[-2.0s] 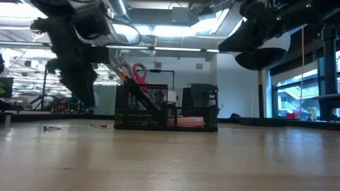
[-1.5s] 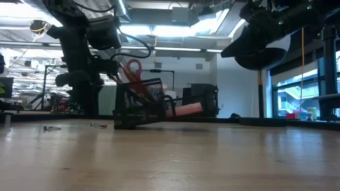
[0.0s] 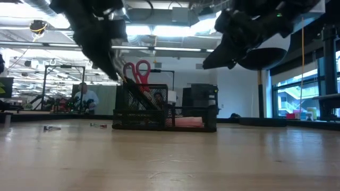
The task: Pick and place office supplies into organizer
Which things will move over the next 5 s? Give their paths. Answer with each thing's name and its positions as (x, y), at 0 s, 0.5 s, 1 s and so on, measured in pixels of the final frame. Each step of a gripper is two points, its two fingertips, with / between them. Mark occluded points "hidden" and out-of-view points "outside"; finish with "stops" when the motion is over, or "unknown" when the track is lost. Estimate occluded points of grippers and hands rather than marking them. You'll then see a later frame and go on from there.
black mesh desk organizer: (161, 110) (161, 110) (161, 110) (161, 110) (161, 111) (163, 111) (178, 111) (194, 111) (208, 112) (220, 112) (220, 112)
robot's left gripper: (117, 81)/(116, 80) (118, 62)/(117, 59) (118, 63)/(117, 60) (118, 63)/(117, 60) (118, 63)/(117, 60) (118, 62)/(117, 59) (114, 65)/(113, 62) stops
robot's right gripper: (204, 63)/(203, 66) (190, 82)/(191, 85) (190, 105)/(190, 107) (191, 115)/(191, 115) (192, 115)/(192, 115) (195, 117)/(195, 117) (209, 123)/(209, 123) (230, 123)/(230, 123) (235, 125)/(233, 125) (234, 125)/(230, 124) (230, 97)/(224, 98)

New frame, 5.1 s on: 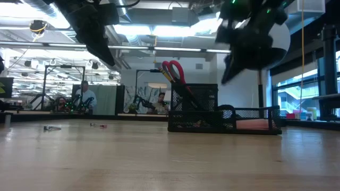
pink binder clip: (103, 126) (103, 126) (103, 126) (103, 126) (103, 126) (103, 126) (102, 126) (108, 117) (149, 76) (166, 66) (190, 90)
robot's left gripper: (114, 65)/(113, 62) (113, 69)/(110, 67) (107, 106)/(100, 107) (108, 123)/(101, 125) (108, 127)/(101, 129) (104, 128)/(99, 129) (103, 128)/(100, 129) (106, 122)/(103, 122) (151, 68)/(149, 67) (164, 64)/(161, 64) (186, 81)/(183, 82)
robot's right gripper: (227, 85)/(222, 87) (225, 34)/(224, 40) (232, 34)/(231, 43) (233, 35)/(232, 44) (234, 38)/(232, 46) stops

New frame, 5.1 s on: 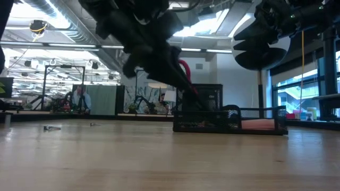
pink binder clip: (195, 96) (201, 124) stops
blue binder clip: (52, 128) (52, 128) (52, 128) (52, 128) (52, 128) (52, 128) (52, 128) (52, 128) (52, 128) (42, 127) (39, 128)
robot's left gripper: (190, 87)/(188, 89) (190, 93)/(189, 95) (192, 90)/(191, 93) (191, 85)/(190, 88) (153, 81)/(150, 82) (95, 84)/(91, 82) (68, 89)/(63, 86) (54, 112)/(50, 111) (57, 113)/(54, 113) (49, 129)/(44, 130) (50, 129)/(44, 130)

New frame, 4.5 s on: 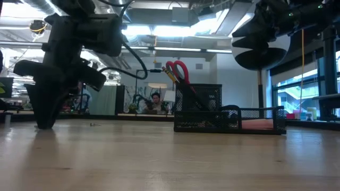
blue binder clip: (42, 127) (39, 128) (38, 128) (36, 128) (36, 128) (35, 128) (35, 128) (35, 128) (53, 122) (70, 115) (92, 109)
robot's left gripper: (49, 129)/(44, 130) (50, 129)/(44, 130) (48, 129)/(44, 130) (44, 128)/(42, 130) (36, 128)/(34, 130) (35, 129)/(34, 131) (30, 133)/(29, 135) (30, 133)/(30, 135) (33, 134)/(32, 135) (52, 126)/(51, 127) (98, 107)/(96, 107)

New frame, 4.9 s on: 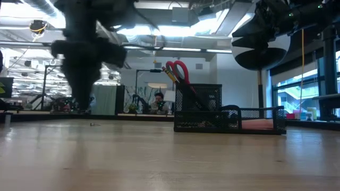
blue binder clip: (84, 109) (122, 107) (160, 105) (199, 102) (201, 110) (203, 118) (205, 124) stops
robot's left gripper: (84, 111)/(83, 110) (146, 87)/(145, 87) (178, 72)/(176, 73) (191, 94)/(190, 97) (192, 96)/(191, 99) (190, 96)/(190, 100) (189, 95)/(189, 99) (160, 76)/(160, 77) (112, 78)/(111, 76) (105, 91)/(104, 91) (97, 118)/(94, 120)

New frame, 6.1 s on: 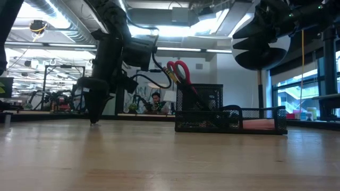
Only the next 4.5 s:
robot's left gripper: (96, 121)/(94, 123) (99, 117)/(97, 118) (99, 117)/(97, 118) (100, 117)/(97, 118) (100, 117)/(97, 118) (98, 119)/(95, 121) (100, 122)/(97, 123) (98, 121)/(96, 123) (94, 125)/(91, 126) (92, 129)/(89, 130)

